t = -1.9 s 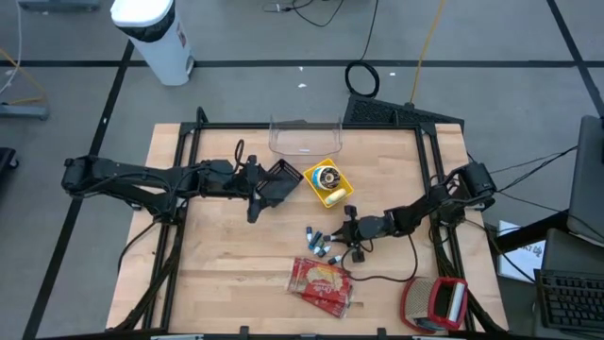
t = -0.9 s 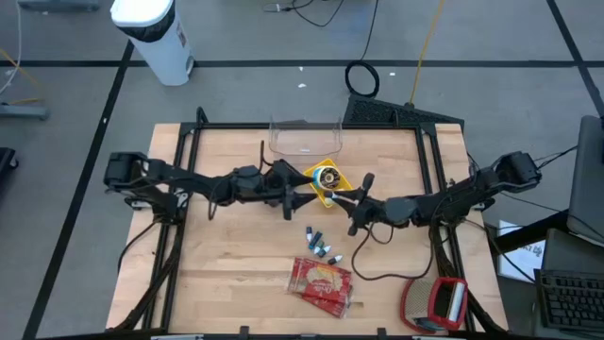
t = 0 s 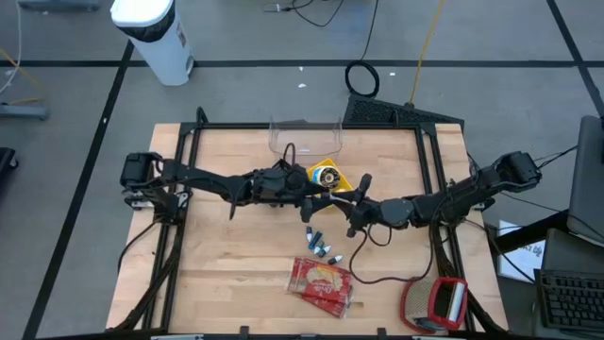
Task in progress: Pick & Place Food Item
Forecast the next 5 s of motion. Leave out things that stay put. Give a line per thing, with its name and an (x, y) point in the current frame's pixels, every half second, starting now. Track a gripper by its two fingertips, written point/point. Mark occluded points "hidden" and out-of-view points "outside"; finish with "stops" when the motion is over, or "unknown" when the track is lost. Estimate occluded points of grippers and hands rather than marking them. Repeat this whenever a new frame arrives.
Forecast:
small dark bottle with white cap: (330, 195) (330, 194) (330, 193) (324, 189) (291, 176) (273, 177) (270, 178) (271, 181) (283, 179) (288, 178) (289, 178)
robot's left gripper: (329, 190)/(334, 201) (340, 196)/(344, 206) (341, 197)/(343, 202) (334, 180)/(335, 183) (297, 169)/(300, 172) (278, 175)/(280, 178) (275, 176)/(277, 180) (274, 178)/(278, 183) (277, 171)/(284, 179) (283, 167)/(289, 176) (286, 169)/(291, 180)
robot's right gripper: (330, 197)/(331, 194) (331, 202)/(332, 199) (334, 200)/(335, 197) (335, 196)/(340, 186) (339, 198)/(346, 184) (339, 198)/(345, 184) (339, 197)/(345, 184) (339, 197)/(345, 184) (337, 204)/(342, 190) (325, 247)/(323, 234) (333, 265)/(331, 254)

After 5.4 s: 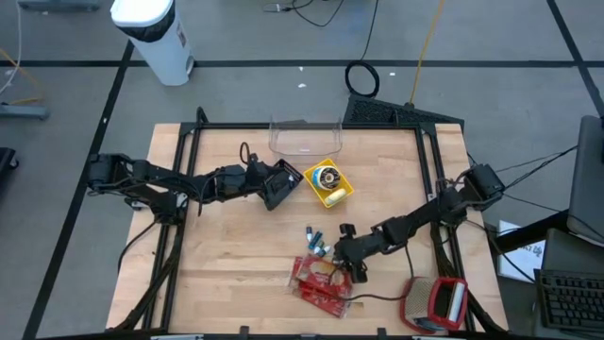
small dark bottle with white cap: (337, 260) (338, 259) (339, 258) (341, 246) (328, 220) (317, 200) (315, 195) (314, 195) (314, 195) (305, 185) (289, 175)
robot's left gripper: (286, 169)/(291, 180) (286, 169)/(291, 180) (286, 169)/(291, 180) (286, 170)/(291, 180) (290, 180)/(293, 189) (292, 183)/(296, 193) (308, 187)/(313, 201) (318, 190)/(323, 202) (319, 187)/(322, 194) (315, 182)/(315, 185) (287, 172)/(289, 175)
robot's right gripper: (335, 266)/(333, 255) (341, 264)/(340, 254) (343, 262)/(342, 255) (341, 250)/(341, 245) (327, 217)/(328, 213) (317, 196)/(318, 193) (315, 193)/(315, 190) (314, 195)/(315, 191) stops

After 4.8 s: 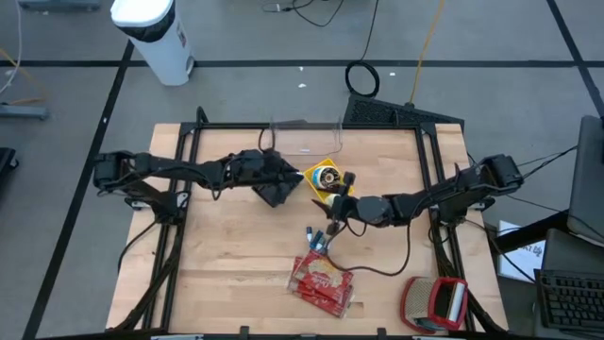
small dark bottle with white cap: (295, 174) (275, 177) (275, 185) hidden hidden hidden hidden hidden hidden hidden hidden
small teal bottle with white cap: (325, 248) (325, 248) (325, 248) (325, 249) (325, 249) (325, 249) (318, 234) (311, 207) (308, 197) stops
robot's left gripper: (299, 172)/(300, 175) (276, 176)/(279, 179) (276, 176)/(279, 181) (274, 174)/(282, 183) (277, 172)/(285, 181) (277, 172)/(285, 181) (277, 171)/(285, 181) (290, 179)/(295, 188) (300, 185)/(305, 200) (310, 191)/(314, 203) (311, 193)/(313, 198)
robot's right gripper: (313, 199)/(316, 189) (313, 196)/(316, 186) (309, 210)/(311, 199) (322, 245)/(321, 234) (326, 255)/(324, 245) (323, 253)/(322, 248) (318, 238)/(317, 234) (312, 205)/(312, 202) (309, 198)/(309, 194) stops

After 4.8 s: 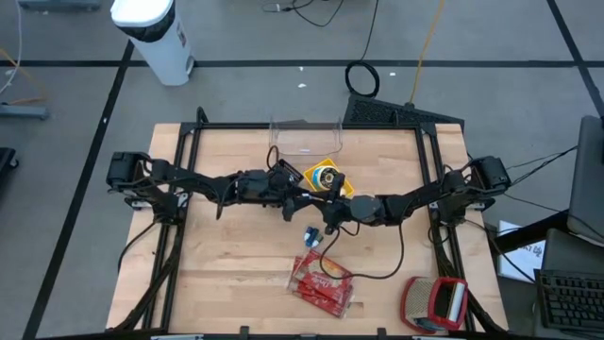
small teal bottle with white cap: (308, 196) (304, 190) (289, 181) (276, 177) (275, 178) (275, 180) (276, 181) (279, 183) (283, 184) hidden hidden
small teal bottle with white cap: (311, 237) (311, 237) (311, 237) (311, 237) (311, 237) (311, 237) (311, 237) (311, 237) (311, 236) (314, 221) (311, 209)
robot's left gripper: (310, 193)/(314, 201) (311, 191)/(312, 193) (293, 174)/(295, 177) (277, 174)/(279, 176) (278, 177)/(281, 180) (278, 178)/(281, 180) (279, 180)/(281, 182) (279, 179)/(281, 182) (278, 179)/(282, 183) (284, 179)/(290, 188) (302, 186)/(305, 196)
robot's right gripper: (308, 198)/(308, 194) (308, 199)/(309, 193) (307, 201)/(311, 191) (306, 202)/(309, 192) (308, 225)/(308, 214) (315, 236)/(314, 227) (318, 242)/(316, 233) (319, 246)/(317, 239) (317, 244)/(316, 241) (315, 229)/(315, 225) (314, 204)/(314, 200)

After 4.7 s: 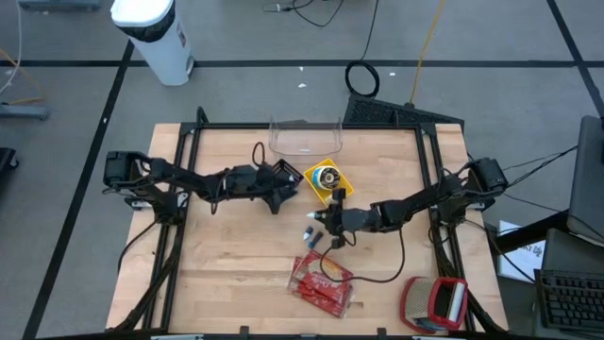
small teal bottle with white cap: (315, 215) (309, 204) (305, 197) (304, 196) (304, 196) (301, 190) (296, 180) (280, 174) (267, 175) (269, 176) (275, 178)
robot's left gripper: (294, 183)/(298, 192) (305, 191)/(307, 200) (307, 190)/(309, 200) (306, 190)/(309, 199) (307, 193)/(308, 197) (307, 188)/(308, 191) (299, 179)/(300, 181) (279, 171)/(280, 173) (265, 172)/(267, 174) (271, 178)/(273, 181) (278, 177)/(280, 180)
robot's right gripper: (315, 216)/(315, 213) (311, 200)/(311, 197) (308, 196)/(309, 193) (306, 199)/(307, 195) (307, 199)/(308, 195) (307, 199)/(310, 191) (307, 202)/(311, 191) (311, 200)/(315, 189) (317, 199)/(320, 189) stops

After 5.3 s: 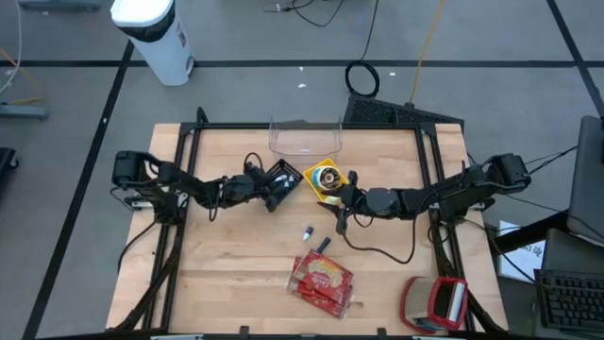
small dark bottle with blue cap: (323, 246) (323, 246) (323, 246) (323, 246) (323, 246) (323, 246) (318, 236) (315, 219) (313, 211) stops
robot's left gripper: (281, 178)/(283, 180) (278, 178)/(280, 180) (275, 175)/(282, 181) (278, 172)/(285, 182) (278, 170)/(285, 180) (278, 172)/(286, 182) (278, 172)/(286, 182) (285, 185)/(288, 199) (302, 199)/(303, 216) (310, 206)/(310, 223) (311, 209)/(311, 218)
robot's right gripper: (318, 201)/(320, 193) (318, 201)/(320, 193) (318, 201)/(320, 193) (318, 230)/(317, 221) (323, 248)/(320, 236) (324, 248)/(322, 239) (322, 242)/(322, 239) (317, 215)/(318, 211) stops

